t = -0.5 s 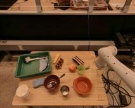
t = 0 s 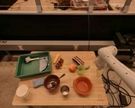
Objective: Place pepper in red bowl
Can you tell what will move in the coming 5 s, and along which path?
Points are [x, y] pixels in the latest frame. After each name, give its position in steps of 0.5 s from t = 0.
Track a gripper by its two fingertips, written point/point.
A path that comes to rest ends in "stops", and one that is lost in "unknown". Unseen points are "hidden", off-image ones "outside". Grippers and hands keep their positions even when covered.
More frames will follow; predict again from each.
robot's right gripper: [98, 76]/[94, 64] [98, 76]/[94, 64] [98, 76]/[94, 64] [98, 76]/[94, 64] [96, 74]/[93, 62] [92, 73]/[89, 63] [89, 72]/[86, 63] [88, 72]/[85, 63] [87, 70]/[85, 66] stops

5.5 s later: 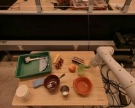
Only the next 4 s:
green pepper: [84, 66] [84, 66] [86, 65] [89, 66] [89, 68] [89, 69] [88, 76] [88, 81] [87, 83]
robot's right gripper: [90, 69]/[89, 66] [90, 69]/[89, 66] [91, 68]/[90, 64] [95, 69]/[94, 66] [96, 71]/[94, 67] [95, 72]/[93, 68] [95, 77]/[92, 73] [95, 83]/[91, 77] [98, 86]/[88, 74]

